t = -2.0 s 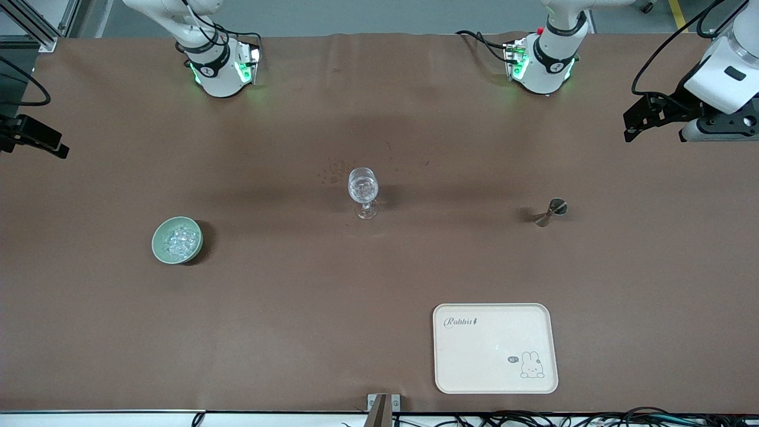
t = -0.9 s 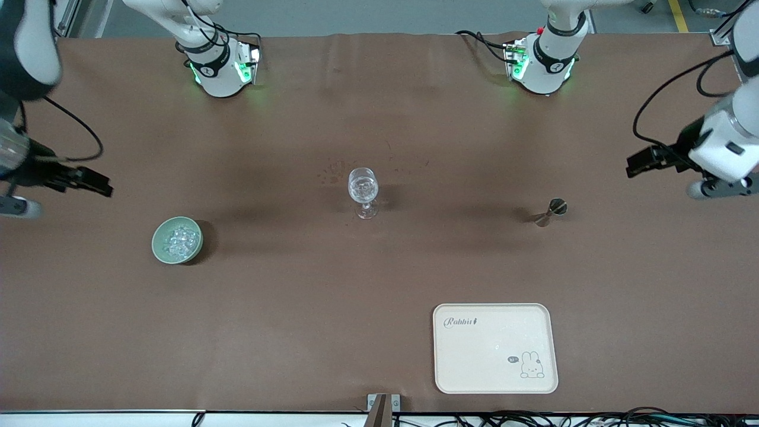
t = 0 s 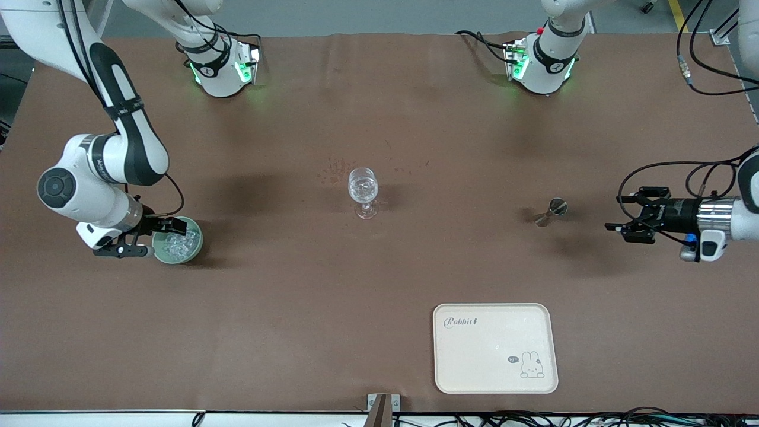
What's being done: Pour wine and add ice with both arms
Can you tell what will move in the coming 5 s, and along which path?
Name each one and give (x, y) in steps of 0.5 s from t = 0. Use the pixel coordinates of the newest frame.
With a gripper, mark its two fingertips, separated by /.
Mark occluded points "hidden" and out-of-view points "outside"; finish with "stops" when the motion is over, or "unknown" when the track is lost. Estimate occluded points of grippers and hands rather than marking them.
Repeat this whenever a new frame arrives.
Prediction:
metal jigger: (551, 212) (551, 212) (551, 212) (551, 212) (551, 212) (551, 212) (550, 212) (548, 214) (543, 215) (518, 207) (461, 196)
clear ice cube: (185, 237) (185, 237) (185, 237) (185, 237) (185, 237) (185, 237) (159, 237) (86, 219) (38, 164) stops
robot's left gripper: (607, 226)/(617, 200) (577, 231)/(585, 206) (567, 231)/(575, 206) (556, 230)/(563, 207) (547, 226)/(554, 206) (544, 223)/(550, 206) (542, 218)/(544, 211) (540, 217)/(542, 211) (537, 220)/(539, 214) (511, 210)/(514, 204) (460, 206)/(463, 198)
robot's right gripper: (150, 233)/(182, 233) (164, 236)/(186, 236) (165, 237)/(185, 237) (167, 237)/(185, 237) (170, 238)/(184, 238) (173, 238)/(181, 238) (145, 238)/(154, 238) (72, 218)/(83, 219) (24, 162)/(38, 164) stops

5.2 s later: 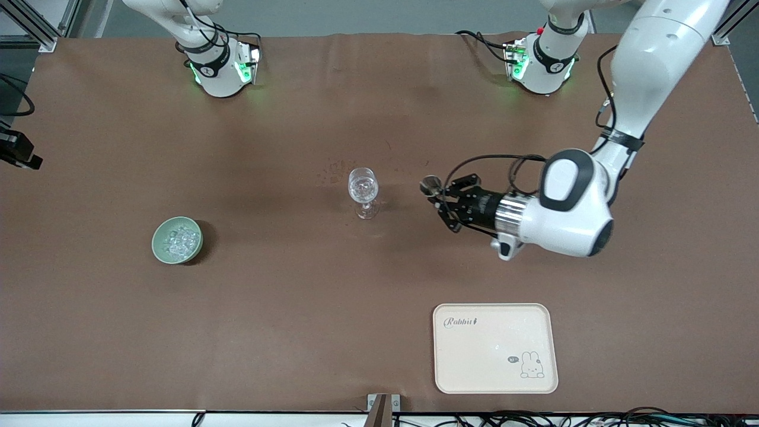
metal jigger: (431, 191) (393, 176) (375, 169) (371, 169) (372, 172) (372, 174) (373, 177) (386, 187) (414, 208) (452, 240) (500, 284)
clear ice cube: (39, 166) (38, 166) (38, 166) (39, 166) (41, 166) (44, 166) (45, 166) (45, 166) (46, 166) (59, 166) (85, 167)
robot's left gripper: (431, 199)/(434, 191) (402, 184)/(405, 176) (389, 177)/(391, 169) (388, 179)/(390, 171) (391, 184)/(392, 177) (389, 186)/(391, 179) (391, 188)/(394, 181) (389, 185)/(392, 177) (398, 193)/(400, 185) (476, 264)/(476, 256) (508, 307)/(508, 299)
robot's right gripper: (26, 164)/(39, 166) (24, 164)/(37, 166) (24, 164)/(38, 165) (25, 164)/(38, 165) (30, 164)/(43, 166) (33, 164)/(46, 166) (32, 164)/(45, 166) (33, 165)/(46, 166) (34, 165)/(46, 166) (34, 165)/(47, 166) (46, 166)/(58, 167)

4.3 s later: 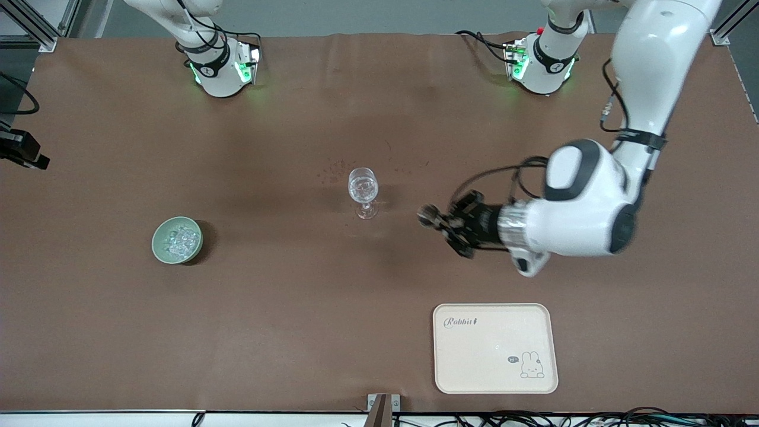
metal jigger: (428, 218) (477, 263) (523, 306) (530, 319) (530, 321) (530, 321) (529, 321) (529, 321) (529, 321) (536, 321) (535, 321)
clear ice cube: (46, 166) (72, 167) (103, 168) (224, 173) (318, 171) (338, 175) (357, 179) (367, 182) (365, 185) hidden hidden
robot's left gripper: (437, 228)/(439, 219) (496, 291)/(496, 283) (523, 315)/(521, 307) (528, 327)/(525, 319) (526, 331)/(521, 316) (539, 338)/(527, 306) (595, 325)/(596, 294) (634, 294)/(666, 278) (661, 232)/(714, 230) (661, 189)/(720, 190) (648, 144)/(700, 141)
robot's right gripper: (34, 165)/(47, 166) (36, 165)/(49, 166) (91, 164)/(104, 166) (211, 170)/(222, 173) (305, 170)/(315, 173) (345, 163)/(355, 165) (355, 169)/(364, 172) (355, 171)/(364, 173) (355, 173)/(364, 176) stops

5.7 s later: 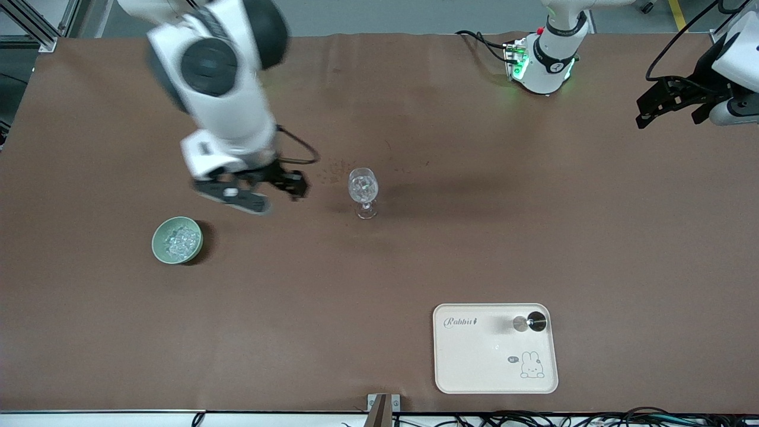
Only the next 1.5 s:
robot's right gripper: (251, 184)/(292, 197) (85, 178)/(136, 191) outside/(42, 167) outside/(47, 167)

